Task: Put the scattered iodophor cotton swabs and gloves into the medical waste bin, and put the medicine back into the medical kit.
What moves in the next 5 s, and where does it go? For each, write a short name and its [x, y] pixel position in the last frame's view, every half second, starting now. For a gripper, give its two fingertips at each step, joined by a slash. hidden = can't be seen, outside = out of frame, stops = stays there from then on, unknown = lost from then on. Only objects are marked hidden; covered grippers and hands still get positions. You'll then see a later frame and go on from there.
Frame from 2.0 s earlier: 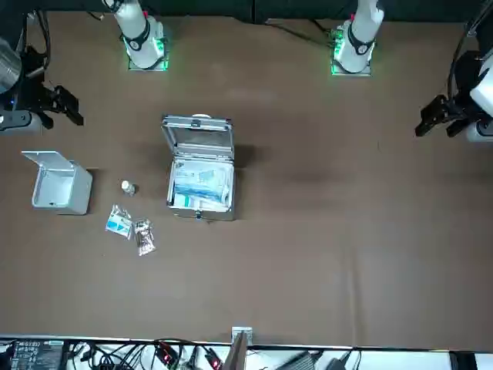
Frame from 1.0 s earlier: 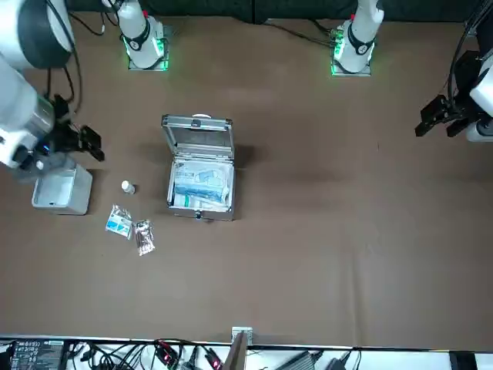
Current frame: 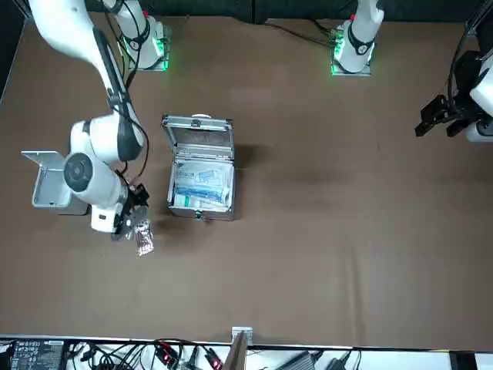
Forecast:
silver foil packet: [144, 237] [144, 237] [144, 237] [144, 237] [144, 237] [144, 238] [144, 238] [143, 236] [141, 235] [139, 236] [127, 235]
left gripper: [146, 205]/[131, 210] [150, 211]/[136, 221] [147, 214]/[136, 225] [146, 215]/[136, 226] [146, 216]/[138, 226] [146, 216]/[138, 225] [145, 217]/[140, 223] [143, 217]/[140, 221] [143, 217]/[140, 220] [141, 218]/[138, 221] [129, 217]/[126, 220]

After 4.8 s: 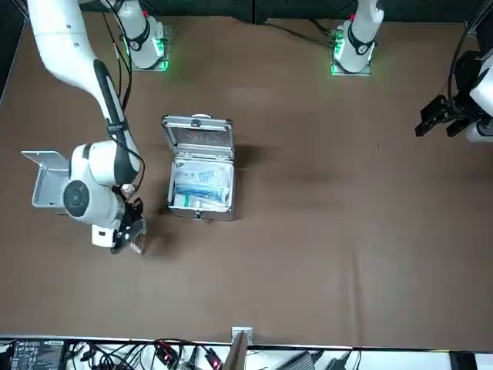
silver foil packet: [137, 238] [107, 230] [72, 207] [44, 182] [48, 182] [65, 193] [65, 196] hidden hidden hidden hidden
left gripper: [139, 220]/[136, 223] [109, 211]/[106, 215] [73, 189]/[71, 192] [45, 166]/[44, 170] [46, 164]/[43, 168] [56, 170]/[41, 177] [69, 186]/[48, 199] [103, 209]/[84, 220] [132, 223]/[113, 233] [137, 222]/[119, 232] [137, 220]/[121, 229]

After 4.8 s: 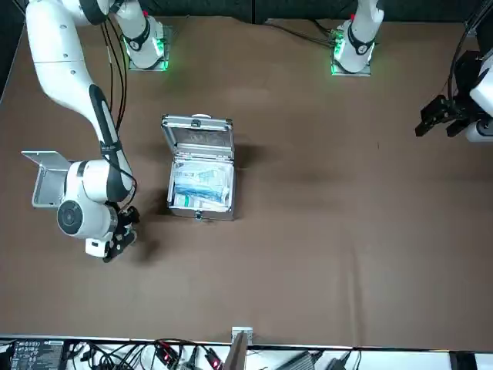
blue and white packet: [119, 222] [120, 223] [120, 223] [121, 224] [119, 224] [101, 218] [67, 196] [46, 178] hidden hidden hidden
left gripper: [138, 220]/[120, 230] [136, 220]/[122, 228] [134, 220]/[125, 226] [132, 220]/[127, 224] [129, 220]/[126, 224] [113, 217]/[109, 220] [80, 205]/[77, 208] [54, 187]/[51, 191] [62, 184]/[56, 188] [83, 188]/[72, 190] [104, 192]/[87, 193]

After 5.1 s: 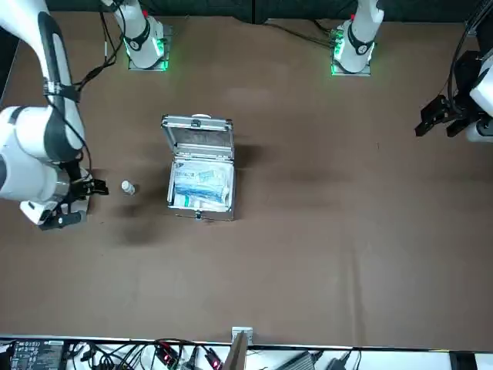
small white medicine bottle: [128, 187] [128, 187] [128, 187] [128, 187] [128, 187] [128, 188] [129, 192] [138, 201] [161, 201] [188, 193] [198, 193]
left gripper: [108, 193]/[90, 193] [120, 191]/[104, 192] [130, 190]/[115, 190] [134, 188]/[119, 190] [134, 187]/[122, 190] [133, 187]/[123, 190] [134, 191]/[124, 193] [144, 200]/[133, 201] [166, 200]/[155, 201] [193, 192]/[182, 192] [203, 191]/[192, 192]

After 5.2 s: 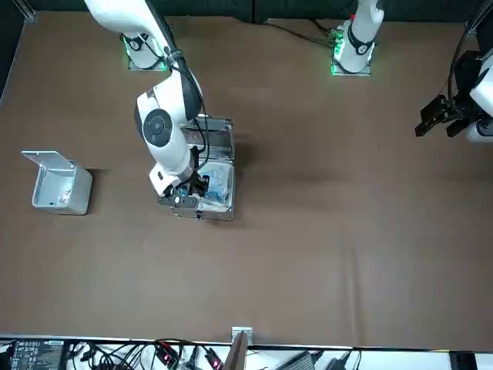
left gripper: [205, 193]/[194, 194] [207, 197]/[196, 197] [209, 198]/[198, 199] [209, 199]/[198, 200] [210, 200]/[196, 201] [208, 203]/[189, 202] [190, 201]/[168, 198] [146, 182]/[119, 181] [110, 158]/[80, 157] [84, 140]/[53, 139] [78, 126]/[46, 126]

